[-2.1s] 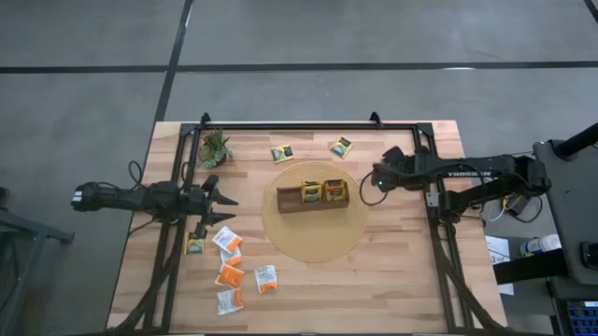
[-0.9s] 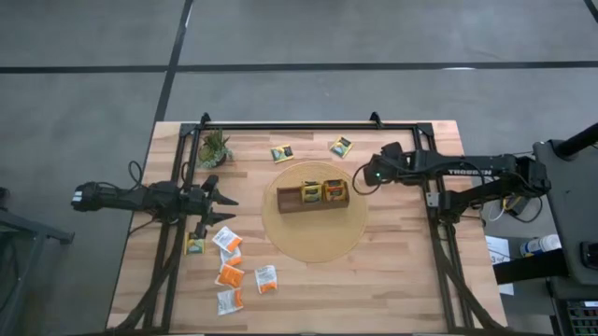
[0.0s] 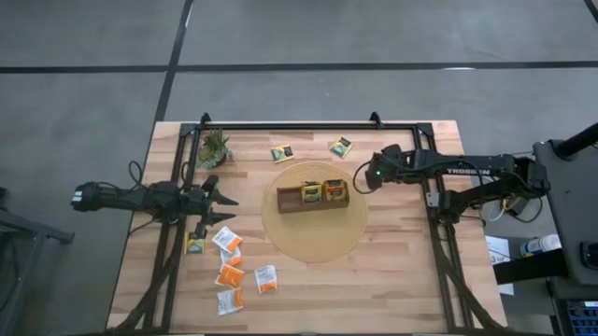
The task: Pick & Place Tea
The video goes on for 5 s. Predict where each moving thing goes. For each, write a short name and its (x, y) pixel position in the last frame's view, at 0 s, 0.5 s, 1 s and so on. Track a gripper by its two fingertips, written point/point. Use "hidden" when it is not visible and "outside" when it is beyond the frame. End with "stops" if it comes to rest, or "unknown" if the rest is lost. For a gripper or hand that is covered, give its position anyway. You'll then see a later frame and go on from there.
yellow-green tea packet: hidden hidden hidden hidden hidden hidden hidden (358, 169) (341, 188) (326, 202) (317, 197)
robot's right gripper: (387, 170)/(387, 170) (386, 171)/(392, 169) (383, 167)/(393, 164) (382, 171)/(392, 167) (371, 173)/(379, 170) (374, 174)/(374, 174) (373, 170)/(373, 170) (363, 174)/(363, 174) (354, 199)/(354, 199) (329, 209)/(329, 208) (317, 205)/(317, 205)

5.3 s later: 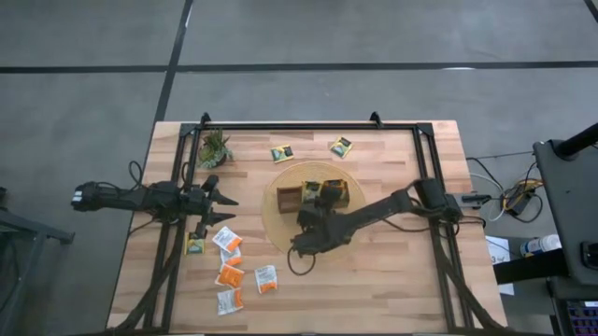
robot's right gripper: (317, 197)/(317, 197) (315, 192)/(315, 192) (315, 192)/(315, 192) (317, 193)/(317, 193) (320, 193)/(321, 192) (318, 196)/(321, 188) (314, 198)/(318, 188) (315, 183)/(321, 175) (302, 211)/(304, 203) (317, 199)/(318, 193) (316, 195)/(318, 190)

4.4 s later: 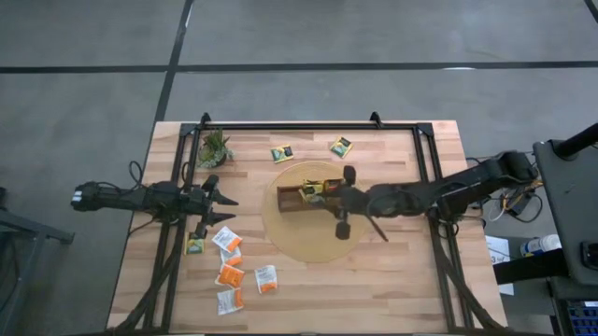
robot's right gripper: (314, 201)/(315, 194) (318, 194)/(319, 189) (315, 190)/(316, 188) (314, 190)/(315, 188) (314, 188)/(315, 187) (314, 188)/(316, 187) (314, 187)/(315, 185) (313, 188)/(314, 187) (311, 190)/(311, 190) (309, 192)/(309, 192) (316, 189)/(316, 189)

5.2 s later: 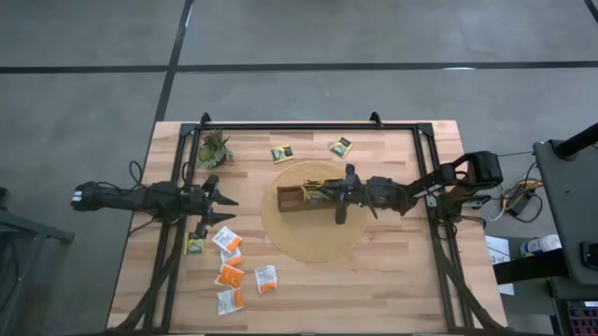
robot's right gripper: (317, 189)/(317, 189) (310, 192)/(310, 192) (312, 195)/(312, 195) (313, 197)/(314, 194) (313, 198)/(315, 189) (316, 194)/(319, 187) (316, 192)/(319, 185) (316, 192)/(319, 185) (329, 189)/(331, 181) (351, 196)/(352, 188) (391, 194)/(390, 185)

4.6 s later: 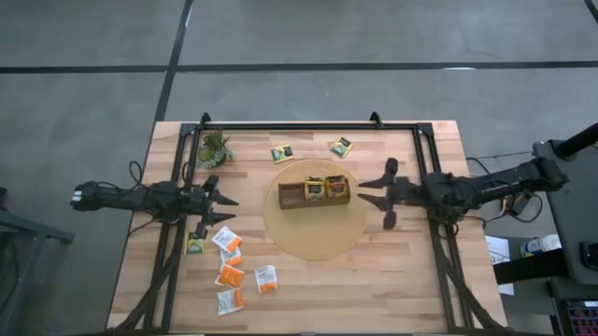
robot's left gripper: (238, 205)/(236, 216) (238, 205)/(236, 215) (238, 208)/(235, 217) (238, 213)/(235, 222) (234, 214)/(229, 222) (237, 226)/(233, 233) (233, 235)/(229, 244) (231, 239)/(230, 250) (212, 246)/(214, 256) (198, 247)/(201, 256) (195, 251)/(199, 259)
robot's right gripper: (357, 194)/(357, 186) (399, 194)/(397, 185) (388, 203)/(387, 195) (380, 213)/(379, 205) stops

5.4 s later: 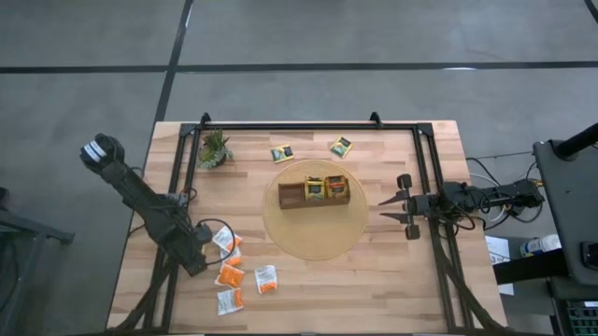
yellow-green tea packet: hidden hidden (234, 197) (260, 191) (286, 186) (293, 183) (294, 182) (293, 181) (291, 184) (291, 191) (291, 191)
robot's left gripper: (197, 254)/(197, 255) (202, 241)/(202, 241) (229, 208)/(229, 208) (267, 183)/(267, 183) (288, 186)/(288, 186) (296, 186)/(296, 186) (296, 184)/(296, 184) (293, 184)/(293, 184) (291, 183)/(293, 185) (289, 180)/(292, 183) (272, 174)/(276, 178)

